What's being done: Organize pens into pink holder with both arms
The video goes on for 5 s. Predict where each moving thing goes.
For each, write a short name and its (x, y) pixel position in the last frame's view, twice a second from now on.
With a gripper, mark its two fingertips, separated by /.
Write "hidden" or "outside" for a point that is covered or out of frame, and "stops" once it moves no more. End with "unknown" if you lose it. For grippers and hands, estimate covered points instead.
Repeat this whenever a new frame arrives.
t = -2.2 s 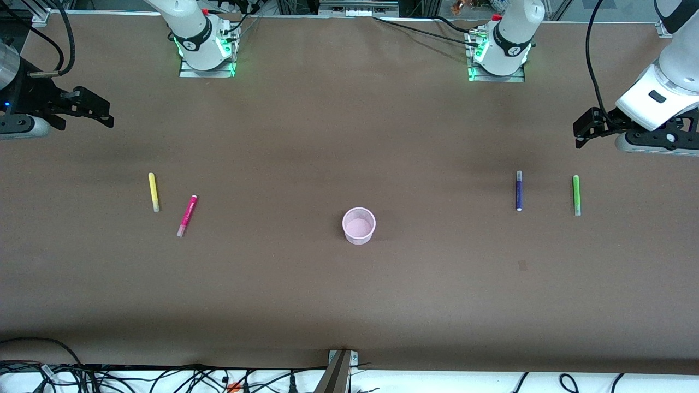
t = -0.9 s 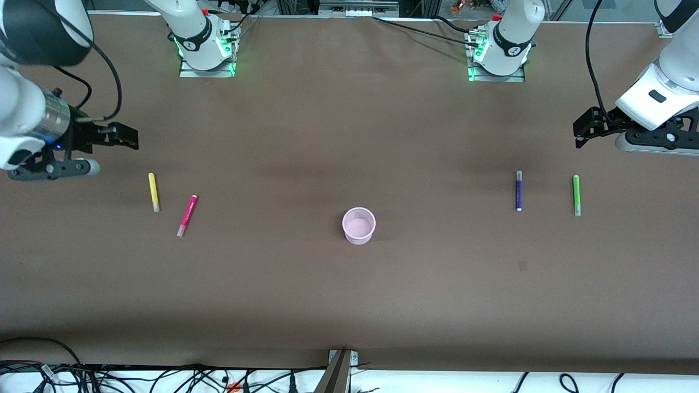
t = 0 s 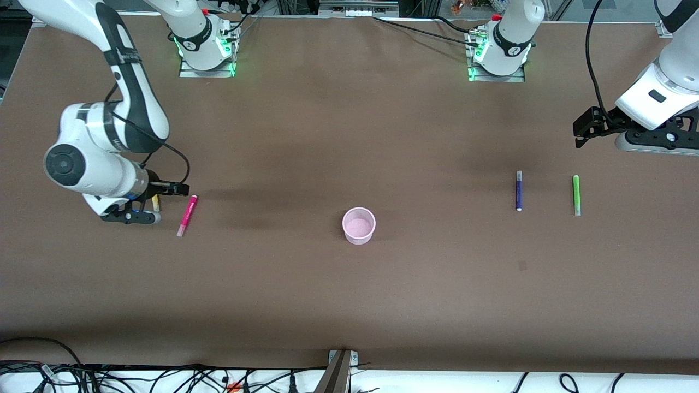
pink pen: (188, 215) (188, 215) (188, 215) (187, 216) (195, 211) (238, 204) (295, 208) (348, 208) (365, 209) (365, 213) (364, 215)
blue-purple pen: (519, 190) (519, 190) (519, 190) (519, 190) (519, 190) (519, 190) (519, 190) (522, 191) (524, 193) (525, 197) (534, 198)
robot's left gripper: (578, 144)/(625, 147) (576, 142)/(621, 146) (580, 143)/(626, 146) (580, 156)/(622, 157) (542, 175)/(576, 177) (524, 197)/(554, 204) (511, 198)/(539, 206) (512, 197)/(526, 202) (518, 199)/(523, 201) (519, 205)/(524, 207) (527, 206)/(533, 208)
robot's right gripper: (154, 190)/(184, 193) (174, 190)/(199, 192) (179, 198)/(200, 200) (187, 200)/(192, 201) (193, 194)/(198, 195) (237, 186)/(241, 189) (302, 193)/(304, 198) (363, 199)/(362, 205) (379, 200)/(379, 207) stops

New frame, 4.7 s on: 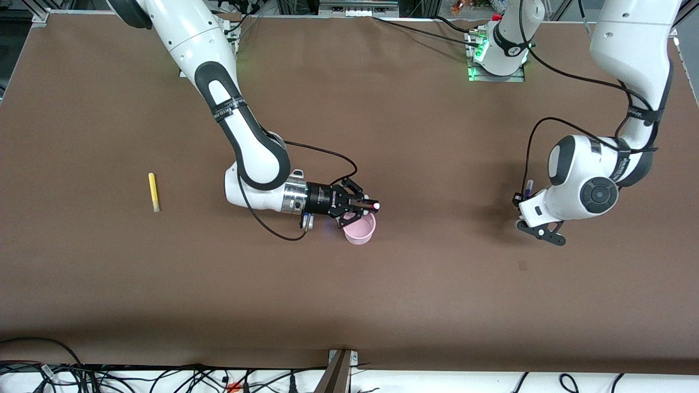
pink pen: (365, 214) (364, 216) (362, 219) (359, 227) stops
blue-purple pen: (525, 198) (539, 198) (506, 197) (468, 199) (430, 207) (393, 216) (363, 223) (357, 224) stops
robot's left gripper: (520, 207)/(526, 209) (534, 206)/(540, 209) (501, 204)/(507, 208) (463, 204)/(466, 209) (438, 213)/(439, 220) (384, 227)/(386, 234) (356, 220)/(358, 226) (352, 208)/(361, 230) (363, 206)/(378, 236) (377, 187)/(387, 219) (418, 166)/(433, 196)
robot's right gripper: (377, 204)/(377, 210) (376, 205)/(375, 211) (374, 206)/(374, 213) (370, 201)/(369, 228) (316, 197)/(322, 227) (207, 184)/(223, 206) (134, 158)/(169, 166) (97, 139)/(137, 138) (61, 140)/(102, 135) (52, 110)/(96, 104) (45, 107)/(91, 102)

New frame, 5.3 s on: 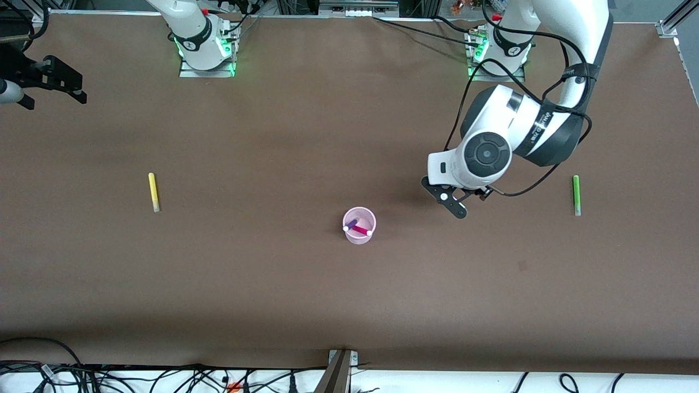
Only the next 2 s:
robot's left gripper: (449, 167)/(474, 189) (488, 176)/(529, 186) (570, 176)/(619, 178) (594, 175)/(638, 172) (584, 135)/(630, 137)

